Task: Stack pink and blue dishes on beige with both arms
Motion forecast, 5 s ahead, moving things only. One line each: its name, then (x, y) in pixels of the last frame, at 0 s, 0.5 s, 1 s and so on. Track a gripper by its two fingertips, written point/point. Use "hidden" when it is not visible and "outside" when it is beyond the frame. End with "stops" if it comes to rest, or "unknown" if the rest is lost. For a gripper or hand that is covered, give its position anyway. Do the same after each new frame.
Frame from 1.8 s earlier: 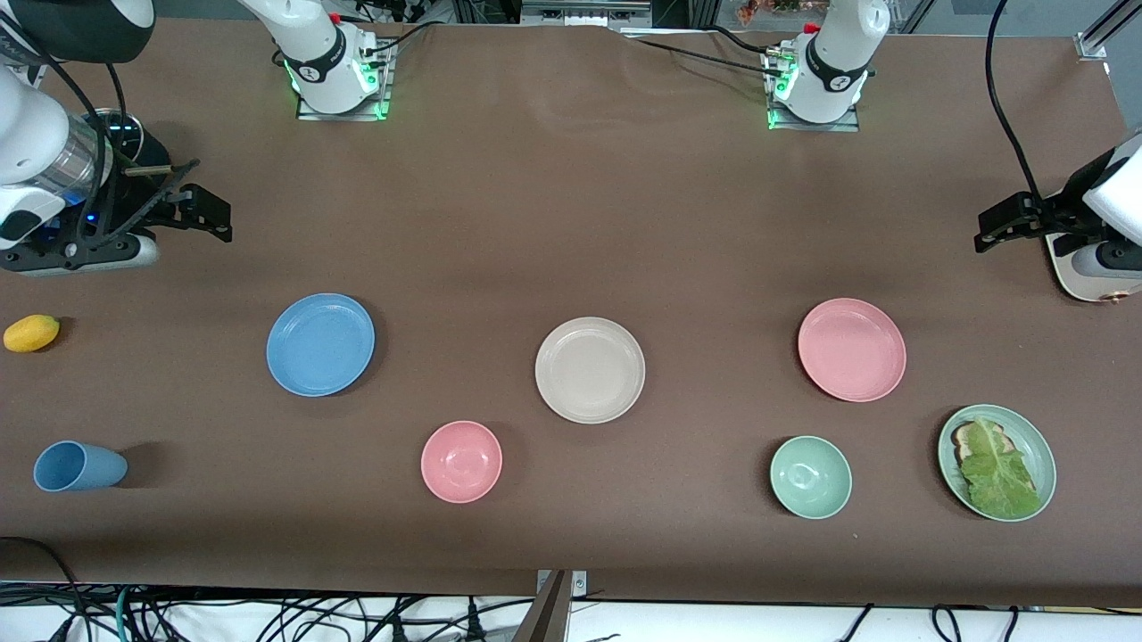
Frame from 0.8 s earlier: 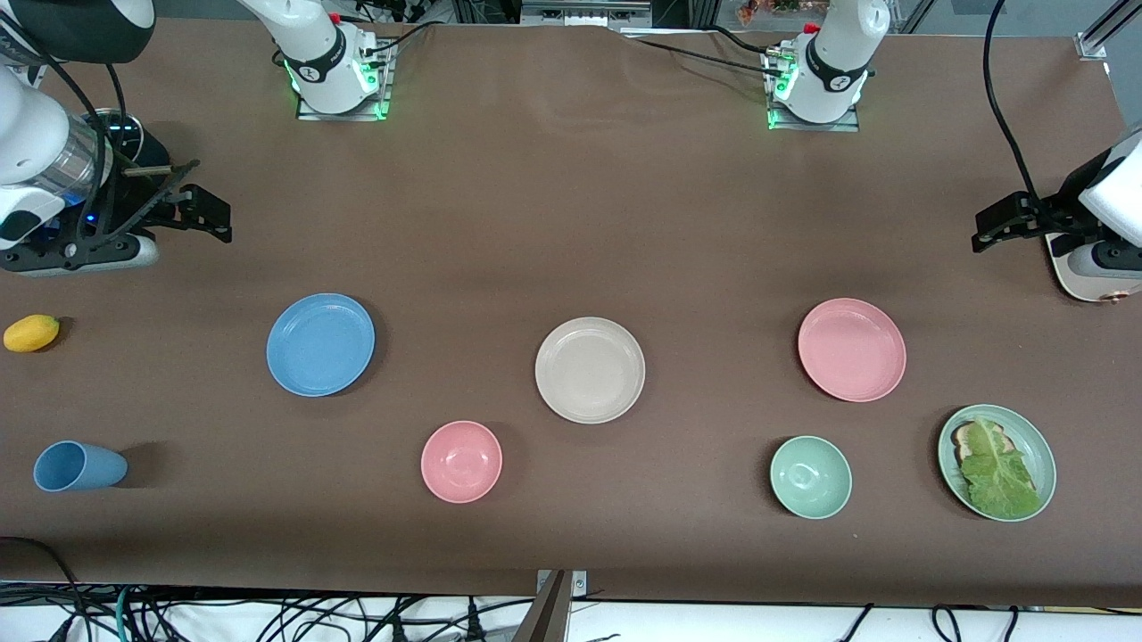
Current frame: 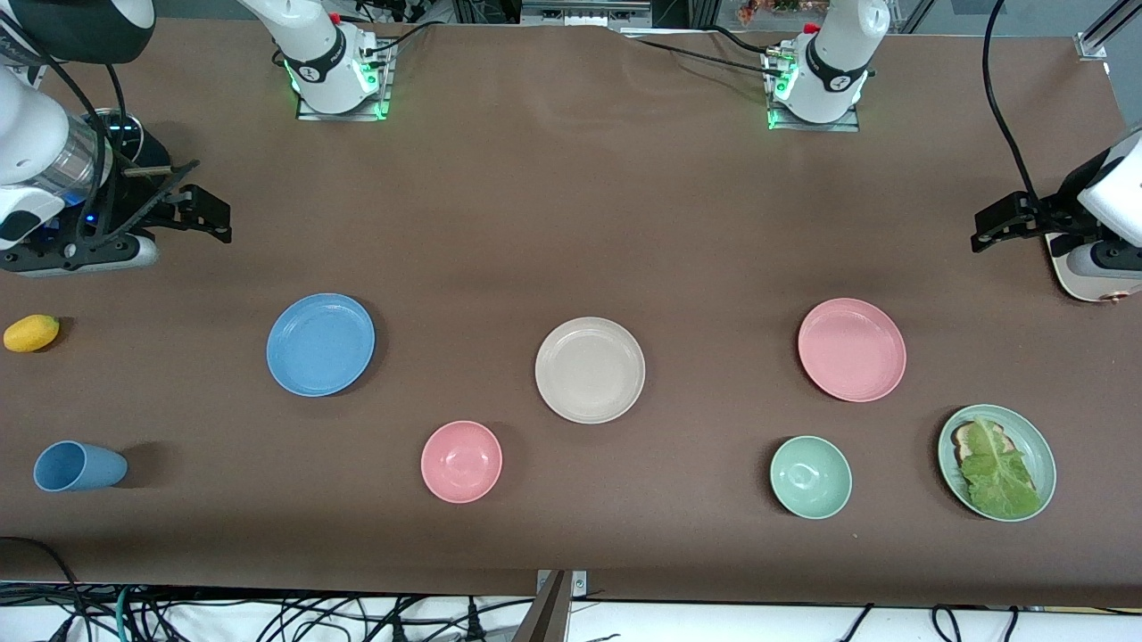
robot's left gripper: (976, 244)/(1049, 249) (975, 245)/(1048, 249) (971, 247)/(1044, 252) (971, 247)/(1043, 252) (972, 247)/(1044, 252) (972, 256)/(1042, 259) (920, 307)/(978, 308) (901, 349)/(951, 347) (882, 349)/(927, 349) (887, 346)/(914, 345) (883, 347)/(886, 347)
robot's right gripper: (155, 244)/(225, 237) (155, 244)/(225, 237) (155, 244)/(225, 237) (155, 244)/(225, 237) (155, 244)/(225, 237) (145, 245)/(215, 239) (140, 248)/(209, 243) (164, 276)/(228, 272) (194, 312)/(253, 306) (234, 343)/(285, 340) (242, 346)/(289, 342)

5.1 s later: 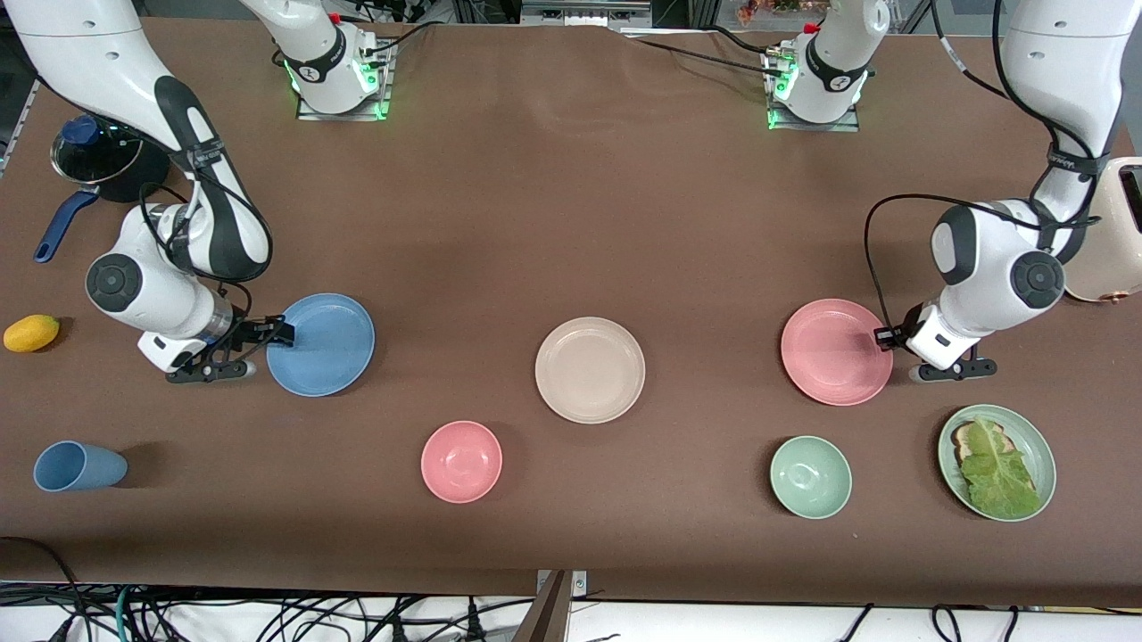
pink plate: (837, 351) (783, 347) (663, 339) (605, 364) (589, 369) stops
blue plate: (321, 344) (321, 344) (318, 344) (319, 343) (318, 347) (378, 341) (474, 336) (556, 334) (599, 339) (594, 353) (589, 357)
robot's left gripper: (883, 346)/(886, 345) (835, 338)/(838, 338) (719, 331)/(722, 331) (647, 358)/(650, 357) (646, 374)/(676, 368) (705, 385)/(752, 370) (780, 388)/(828, 375) (854, 381)/(905, 370) (911, 337)/(970, 330) (934, 254)/(1000, 246) (956, 224)/(1025, 216)
robot's right gripper: (240, 347)/(287, 342) (244, 347)/(286, 342) (262, 346)/(276, 344) (264, 345)/(268, 344) (251, 355)/(254, 354) (313, 350)/(315, 350) (404, 341)/(406, 340) (504, 327)/(506, 327) (550, 330)/(552, 330) (537, 346)/(539, 347) (533, 349)/(536, 349)

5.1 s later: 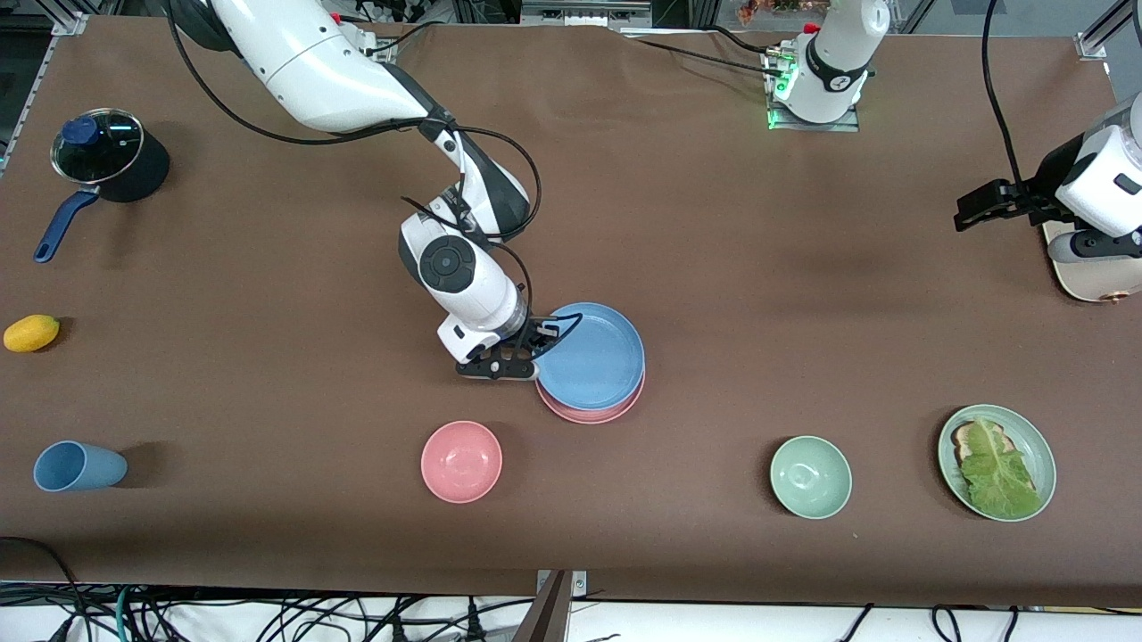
robot's right gripper: (533, 349)/(536, 349) (521, 350)/(550, 351) (435, 360)/(486, 367) (319, 340)/(378, 350) (262, 289)/(327, 294) (182, 266)/(248, 271) (148, 258)/(213, 268) (143, 252)/(211, 262) (119, 244)/(186, 257) (93, 247)/(163, 261) (111, 248)/(182, 259)

